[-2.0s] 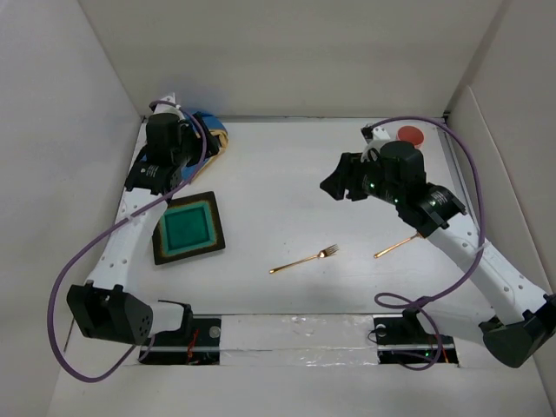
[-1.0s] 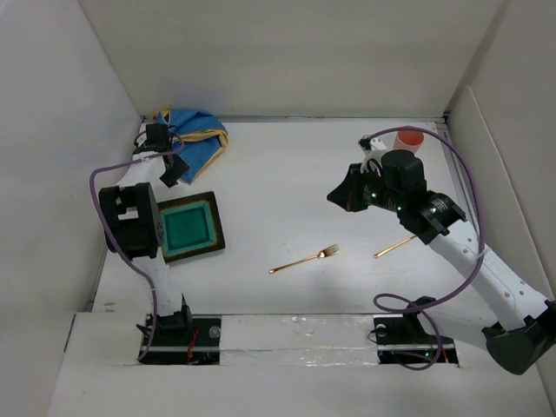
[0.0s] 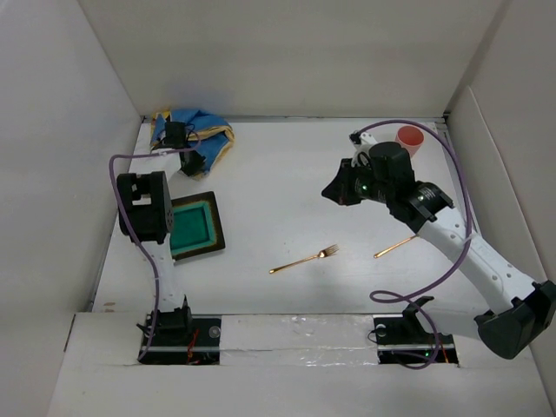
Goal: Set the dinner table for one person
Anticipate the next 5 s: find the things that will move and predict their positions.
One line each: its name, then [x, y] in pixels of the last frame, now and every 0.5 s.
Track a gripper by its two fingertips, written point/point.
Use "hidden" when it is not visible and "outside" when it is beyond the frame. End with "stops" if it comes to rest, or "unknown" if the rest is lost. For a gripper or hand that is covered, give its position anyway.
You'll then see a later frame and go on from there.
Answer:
blue Pikachu cloth placemat: [193, 142] [271, 167] [291, 177] [293, 178] [293, 178] [293, 178] [293, 178] [293, 178] [293, 178] [293, 178] [289, 176]
robot's left gripper: [205, 169]/[206, 168] [306, 171]/[308, 171] [277, 174]/[290, 169] [244, 179]/[254, 171] [249, 184]/[255, 180] [248, 186]/[255, 181] [248, 183]/[252, 181] [246, 181]/[249, 180] [246, 184]/[251, 182] [248, 183]/[250, 182] [245, 154]/[246, 153]
robot's right gripper: [322, 192]/[322, 192] [322, 185]/[322, 185] [335, 186]/[335, 186] [333, 189]/[333, 189] [330, 198]/[330, 198] [327, 200]/[327, 200] [322, 204]/[323, 204] [310, 220]/[318, 219] [309, 223]/[318, 223] [321, 220]/[338, 222] [317, 220]/[320, 221]

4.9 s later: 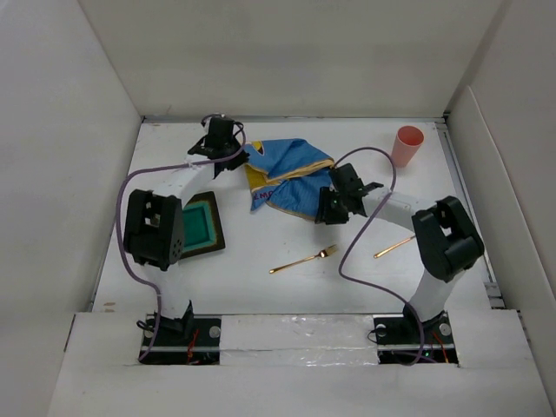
blue Pikachu cloth placemat: [291, 177] [282, 169] [280, 165] [277, 169] [273, 167] [284, 114] [292, 134] [293, 88] [291, 142] [290, 172] [290, 173]
robot's left gripper: [246, 159]/[247, 158] [227, 137]/[229, 136] [204, 122]/[205, 121] [210, 131]/[211, 130] [211, 129]/[212, 127] [181, 65]/[181, 63] [182, 52]/[182, 50] [196, 64]/[196, 62] [211, 157]/[212, 156] [195, 182]/[205, 168] [217, 199]/[231, 191]
robot's right gripper: [316, 222]/[325, 223] [330, 167]/[330, 167] [325, 194]/[325, 194] [307, 214]/[318, 216] [306, 199]/[306, 199] [350, 104]/[350, 104] [383, 80]/[383, 80] [369, 61]/[369, 61] [358, 157]/[358, 157] [358, 191]/[371, 194] [359, 214]/[370, 219]

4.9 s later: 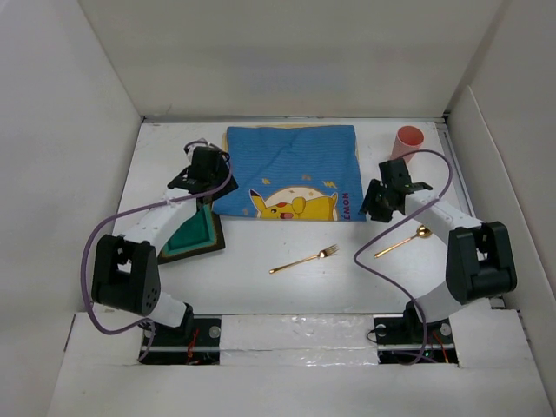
blue Pikachu cloth placemat: [290, 173] [290, 173] [290, 173] [290, 173] [290, 173] [290, 174] [292, 178] [292, 189] [291, 194] stops
square green plate: [187, 228] [187, 228] [173, 228] [162, 230] stops
robot's left gripper: [218, 192]/[233, 185] [223, 218]/[236, 208] [218, 223]/[230, 212] [209, 223]/[221, 211] [215, 217]/[220, 211] [218, 213]/[219, 212] [218, 214]/[219, 213] [214, 224]/[216, 223] [212, 238]/[218, 232] [210, 160]/[212, 159] [198, 154]/[201, 152]
robot's right gripper: [360, 213]/[370, 217] [356, 215]/[366, 221] [354, 212]/[365, 218] [357, 217]/[368, 223] [362, 213]/[372, 219] [362, 210]/[370, 215] [361, 215]/[361, 215] [368, 232]/[368, 232] [367, 228]/[371, 230] [351, 185]/[351, 185] [229, 220]/[229, 220]

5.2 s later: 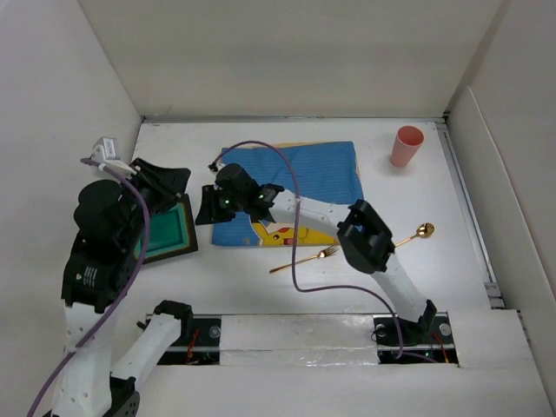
square green plate: [160, 230] [160, 230] [162, 230] [163, 229] [171, 225] [256, 158] [281, 187] [285, 196] [286, 200] stops
robot's left gripper: [186, 170]/[190, 167] [183, 185]/[191, 182] [186, 189]/[194, 186] [186, 192]/[194, 189] [173, 192]/[185, 185] [178, 164]/[199, 151] [196, 157]/[216, 146] [199, 162]/[219, 152] [201, 165]/[221, 155] [209, 163]/[219, 158] [211, 183]/[217, 181]
robot's right gripper: [196, 223]/[204, 222] [181, 232]/[192, 231] [186, 227]/[197, 226] [183, 233]/[191, 233] [186, 224]/[186, 224] [280, 166]/[280, 166] [309, 188]/[309, 188] [311, 198]/[311, 198] [312, 203]/[316, 206] [332, 189]/[332, 189] [415, 127]/[425, 138]

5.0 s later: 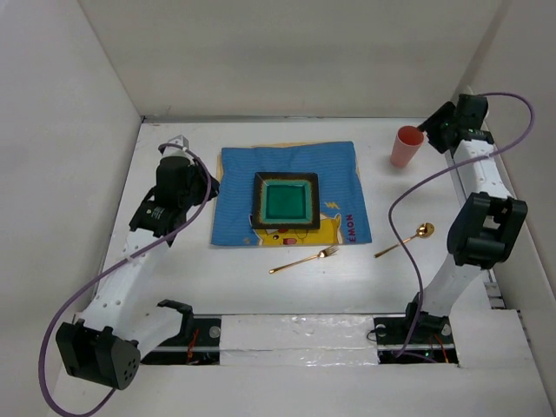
pink cup: [407, 146] [407, 148] [384, 124] [346, 132] [342, 145] stops
gold fork: [305, 259] [305, 259] [305, 259] [305, 259] [305, 259] [305, 259] [305, 259] [305, 259] [302, 256] [279, 232] [240, 195]
robot's left gripper: [210, 184]/[217, 182] [209, 193]/[219, 190] [212, 196]/[222, 192] [215, 198]/[225, 195] [223, 203]/[234, 200] [286, 225]/[300, 234] [305, 256]/[315, 269] [304, 253]/[313, 265] [310, 259]/[312, 260] [288, 194]/[290, 195] [239, 184]/[241, 184]
robot's right gripper: [418, 127]/[428, 139] [421, 152]/[423, 153] [400, 121]/[400, 121] [357, 143]/[357, 143] [354, 144]/[360, 146] [348, 121]/[364, 127] [374, 116]/[374, 116] [375, 145]/[375, 145] [381, 142]/[381, 142] [381, 152]/[381, 152] [369, 172]/[369, 172]

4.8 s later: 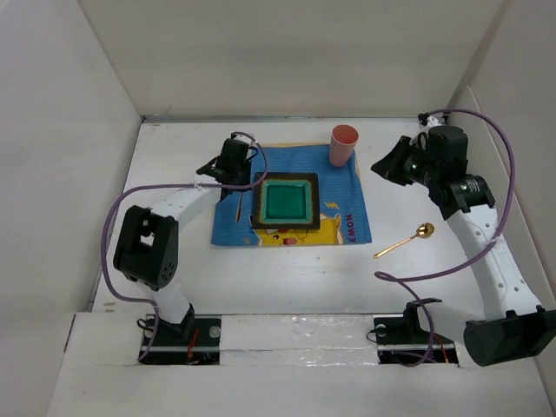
gold spoon: [406, 241] [406, 241] [406, 241] [406, 241] [406, 241] [404, 227] [353, 205] [335, 202] stops
robot's left gripper: [244, 183]/[246, 183] [239, 191]/[241, 191] [231, 193]/[243, 194] [247, 158]/[250, 158] [252, 192]/[263, 194] [249, 196]/[260, 198] [254, 200]/[265, 202] [253, 195]/[264, 197] [250, 195]/[261, 197] [248, 182]/[260, 182] [206, 114]/[220, 110]
robot's right gripper: [372, 166]/[372, 166] [370, 174]/[370, 174] [375, 182]/[382, 185] [409, 224]/[416, 231] [409, 236]/[417, 245] [412, 231]/[412, 231] [354, 180]/[354, 180] [333, 196]/[333, 196] [334, 193]/[335, 193] [334, 187]/[341, 189] [390, 116]/[406, 120]

